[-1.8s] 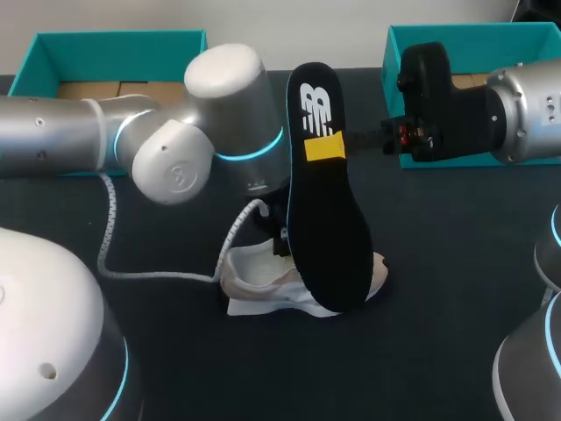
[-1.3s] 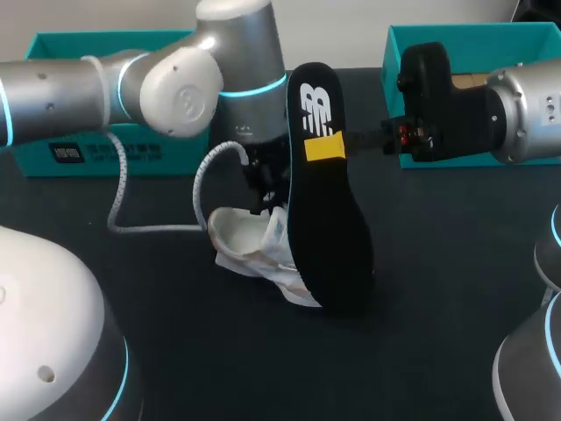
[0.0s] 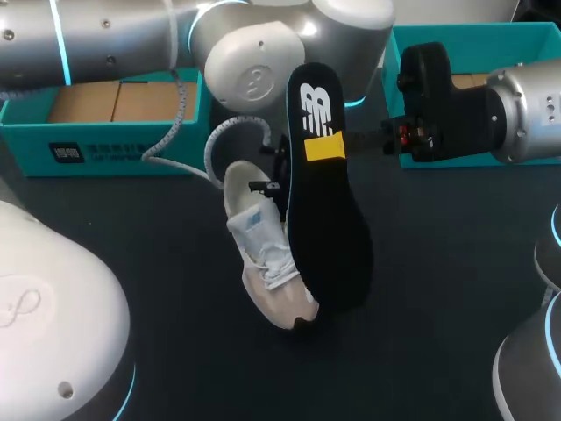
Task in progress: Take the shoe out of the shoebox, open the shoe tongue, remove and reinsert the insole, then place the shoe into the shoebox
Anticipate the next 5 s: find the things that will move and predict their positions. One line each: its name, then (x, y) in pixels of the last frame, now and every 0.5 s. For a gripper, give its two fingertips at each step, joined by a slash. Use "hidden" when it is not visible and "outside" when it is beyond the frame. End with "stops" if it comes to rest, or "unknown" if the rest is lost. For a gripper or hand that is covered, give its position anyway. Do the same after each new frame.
white and beige sneaker: (271, 247) (274, 238) (276, 245) (279, 255) stops
black and blue insole: (327, 191) (327, 191) (327, 191) (327, 191) (327, 191) (330, 189) (355, 176) (377, 155) (377, 143) (367, 139) (358, 139)
robot's left gripper: (279, 234)/(278, 234) (290, 227)/(288, 227) (293, 242)/(291, 242) (290, 249)/(289, 248) (320, 238)/(289, 233) (328, 194)/(280, 196) (303, 153)/(255, 165) (274, 127)/(234, 149) (241, 122)/(212, 151) (228, 123)/(207, 156) (223, 127)/(212, 163)
robot's right gripper: (305, 157)/(304, 157) (305, 157)/(304, 157) (305, 157)/(304, 157) (305, 157)/(304, 157) (305, 157)/(304, 157) (305, 157)/(304, 157) (336, 130)/(336, 131) (367, 106)/(367, 108) (366, 90)/(366, 92) (355, 93)/(355, 95) (352, 94)/(351, 96)

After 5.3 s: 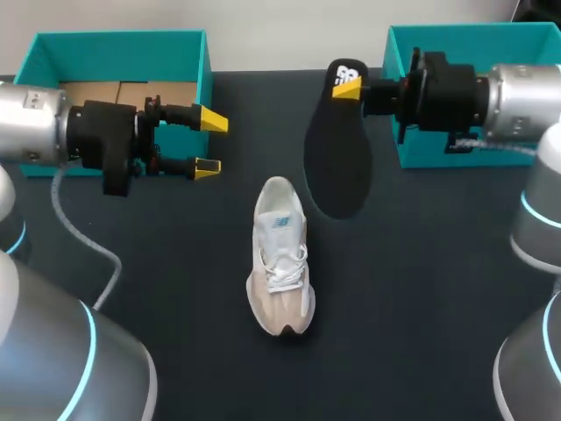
black and blue insole: (340, 142) (308, 140) (282, 143) (273, 146) (276, 146) (263, 141) (247, 134) (222, 135) (220, 134) (209, 147) (211, 138)
robot's left gripper: (227, 132)/(220, 170) (249, 138)/(248, 165) (270, 139)/(269, 165) (276, 137)/(274, 156) (272, 149)/(272, 152) (264, 145)/(264, 148) (244, 136)/(244, 139) (218, 136)/(218, 139) (216, 137)/(216, 140) (207, 146)/(207, 149) (207, 138)/(207, 142)
robot's right gripper: (331, 100)/(331, 101) (298, 101)/(298, 103) (273, 105)/(273, 106) (263, 108)/(263, 109) (265, 108)/(265, 110) (267, 102)/(269, 122) (288, 102)/(293, 142) (303, 102)/(306, 144) stops

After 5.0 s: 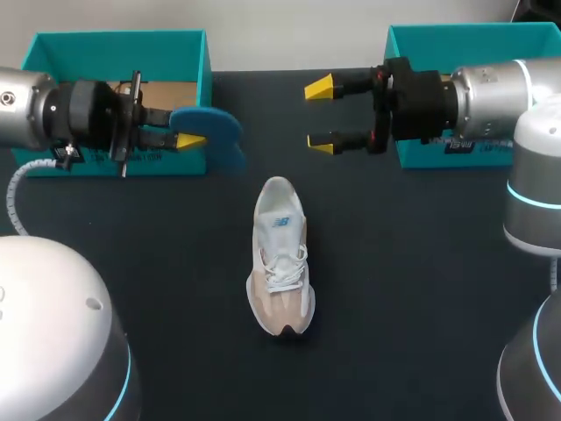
black and blue insole: (211, 138) (209, 128) (210, 133) (216, 154) (220, 163) (225, 165) stops
robot's left gripper: (207, 138)/(207, 142) (206, 130)/(205, 133) (207, 132)/(207, 133) (211, 144)/(210, 144) (214, 147)/(213, 146) (220, 146)/(220, 144) stops
robot's right gripper: (304, 102)/(307, 144) (304, 102)/(307, 144) (304, 102)/(307, 144) (304, 102)/(307, 144) (289, 106)/(301, 147) (257, 96)/(284, 143) (241, 96)/(279, 145) (231, 100)/(280, 140) (225, 106)/(280, 137) (198, 110)/(259, 133) (177, 111)/(240, 124)

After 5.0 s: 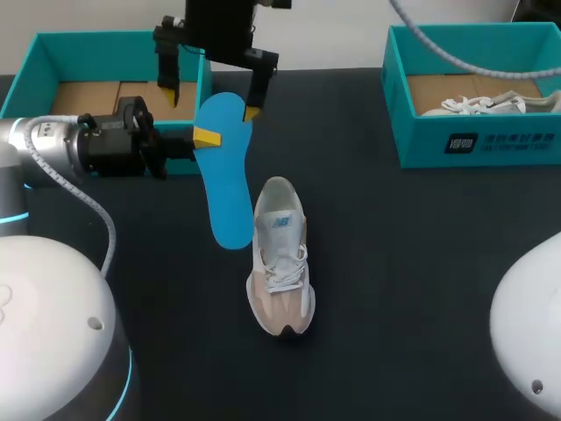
robot's right gripper: (177, 111)/(240, 124) (177, 110)/(240, 116) (178, 116)/(241, 112) (171, 111)/(234, 111) (196, 112)/(259, 121) (221, 113)/(279, 130) (238, 112)/(287, 134) (247, 111)/(283, 139) (259, 122)/(279, 154) (275, 127)/(286, 161) (283, 128)/(293, 162)

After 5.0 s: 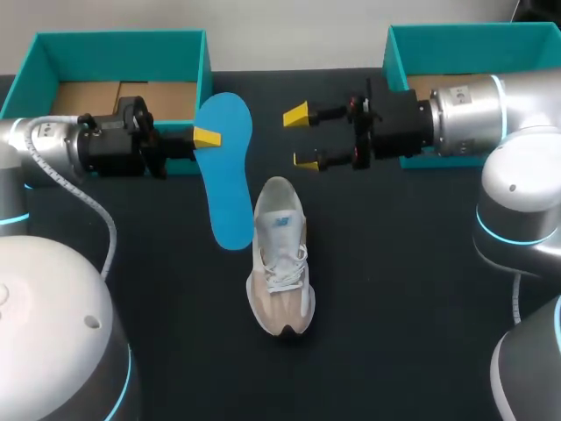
black and blue insole: (225, 167) (218, 138) (217, 116) (215, 106) (216, 116) (218, 125) (222, 131) (236, 126) (251, 128) (262, 129) (263, 132)
robot's left gripper: (220, 147)/(220, 145) (212, 123)/(212, 122) (213, 113)/(212, 113) (212, 114)/(211, 116) (212, 117)/(212, 120) (215, 131)/(215, 134) (219, 133)/(219, 136) (234, 133)/(234, 135) (248, 140)/(248, 141) (259, 140)/(259, 142) (262, 142)/(262, 144)
robot's right gripper: (284, 128)/(293, 162) (285, 128)/(294, 162) (284, 128)/(294, 162) (285, 128)/(294, 162) (285, 128)/(294, 162) (284, 128)/(294, 162) (284, 128)/(294, 162) (273, 133)/(281, 167) (259, 139)/(266, 172) (256, 153)/(259, 171) (257, 162)/(257, 164)

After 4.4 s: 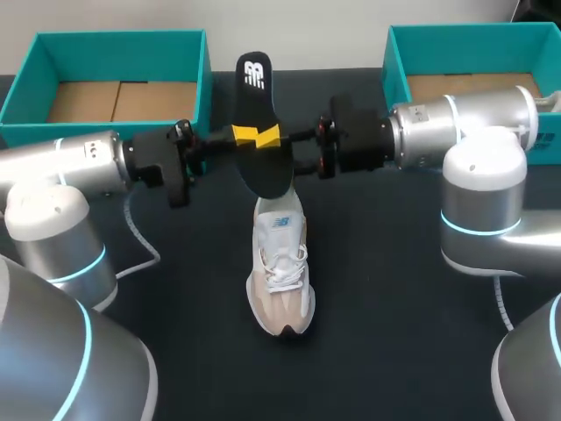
black and blue insole: (261, 128) (263, 131) (264, 134) (265, 125) (266, 113) (266, 106) (266, 104) (268, 106) (275, 118) (273, 131) (272, 144)
robot's left gripper: (257, 140)/(258, 141) (261, 141)/(261, 142) (259, 138)/(260, 147) (229, 119)/(227, 165) (215, 138)/(206, 188) (219, 158)/(209, 203) (222, 157)/(212, 198) (222, 160)/(211, 200) (232, 186)/(225, 227) (241, 197)/(236, 237) (241, 192)/(240, 232)
robot's right gripper: (256, 149)/(261, 173) (256, 159)/(258, 167) (256, 164)/(257, 165) (262, 152)/(262, 153) (261, 148)/(261, 148) (258, 145)/(258, 145) (259, 147)/(259, 147) (261, 147)/(262, 147) (274, 159)/(275, 158) (261, 174)/(261, 174) (263, 185)/(263, 185)

